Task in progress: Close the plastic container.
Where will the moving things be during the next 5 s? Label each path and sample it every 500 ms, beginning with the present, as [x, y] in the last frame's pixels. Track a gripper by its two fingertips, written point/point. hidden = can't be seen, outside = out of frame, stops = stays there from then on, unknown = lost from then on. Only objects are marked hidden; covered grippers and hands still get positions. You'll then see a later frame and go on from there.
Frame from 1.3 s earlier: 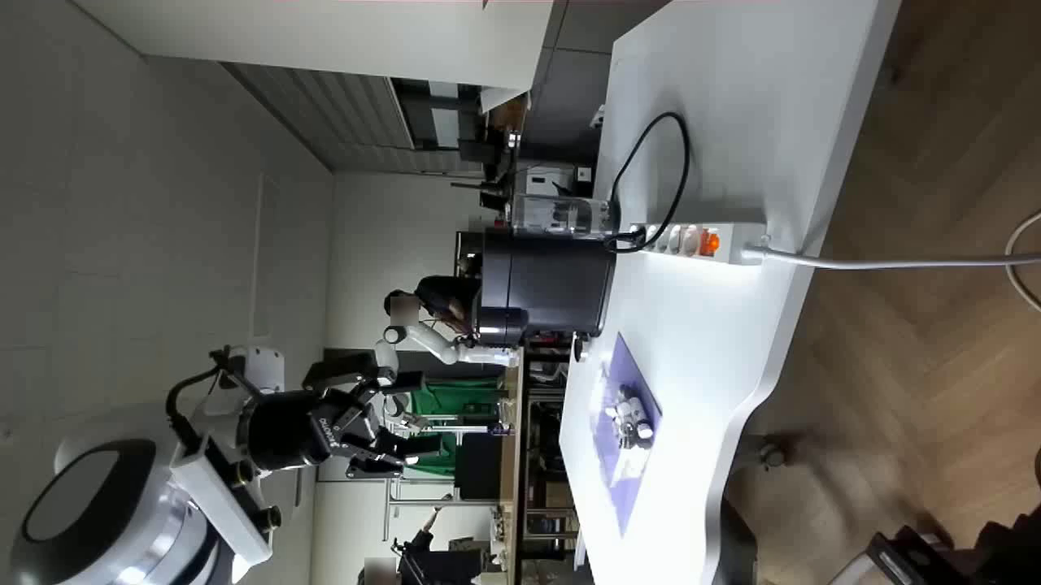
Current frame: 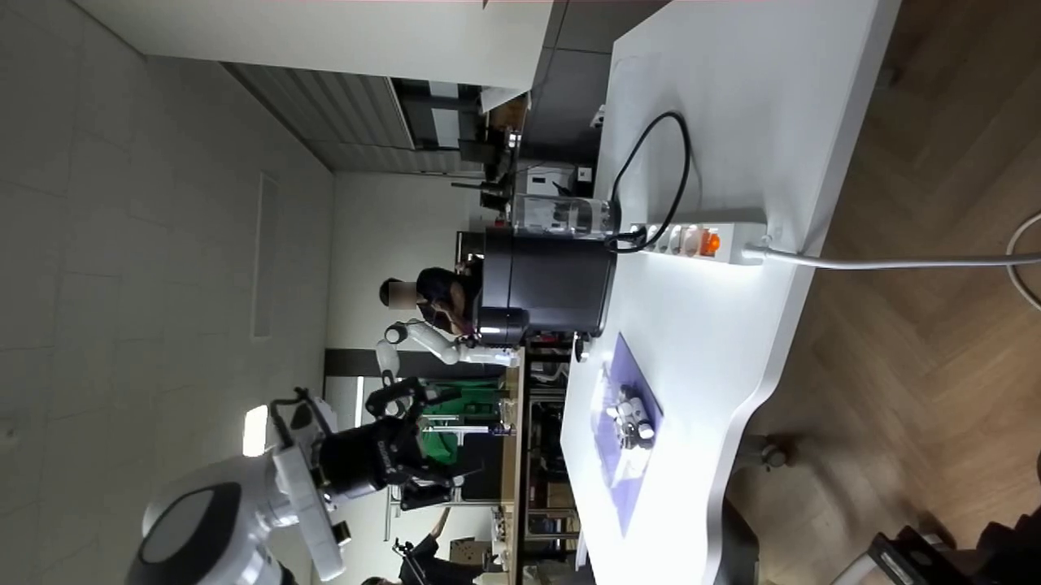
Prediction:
black two-finger gripper: [460, 392]/[481, 470] [511, 437]/[541, 504] [546, 467]/[582, 525] [542, 462]/[578, 512] [544, 464]/[580, 511] [546, 474]/[584, 509] [567, 491]/[606, 519] [582, 509]/[619, 532] [585, 515]/[625, 533] stops

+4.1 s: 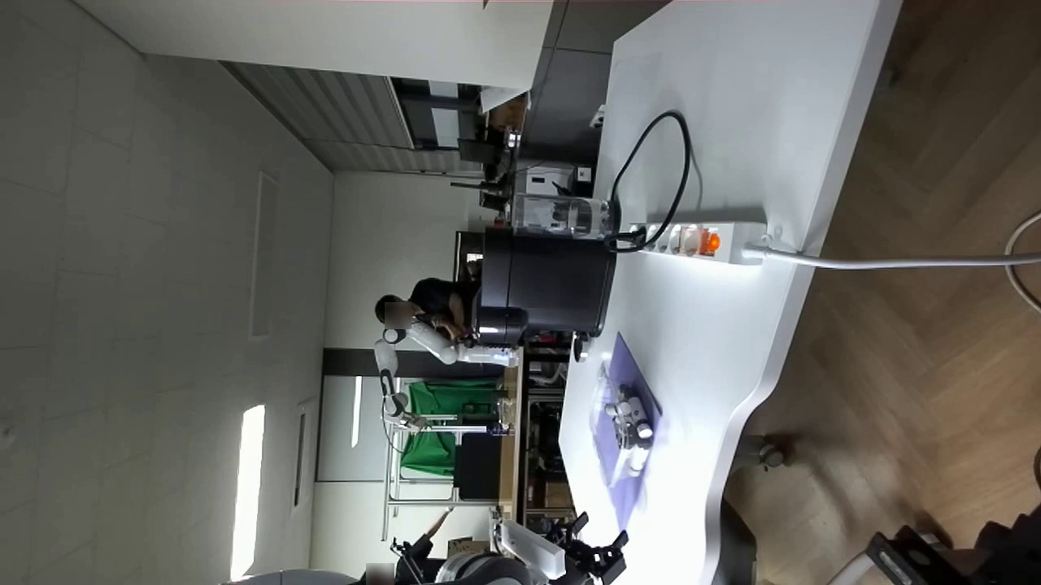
clear plastic container lid: [594, 474] [594, 474] [594, 474] [594, 474] [594, 474] [593, 476] [587, 477] [573, 478] [553, 469] [557, 447] [585, 429]
black two-finger gripper: [586, 515]/[626, 533] [584, 518]/[626, 530] [583, 520]/[626, 527] [582, 522]/[625, 524] [580, 523]/[622, 521] [577, 527]/[616, 522] [570, 525]/[605, 518] [551, 513]/[581, 503] [526, 495]/[552, 491] [523, 453]/[549, 457] [518, 388]/[547, 404]

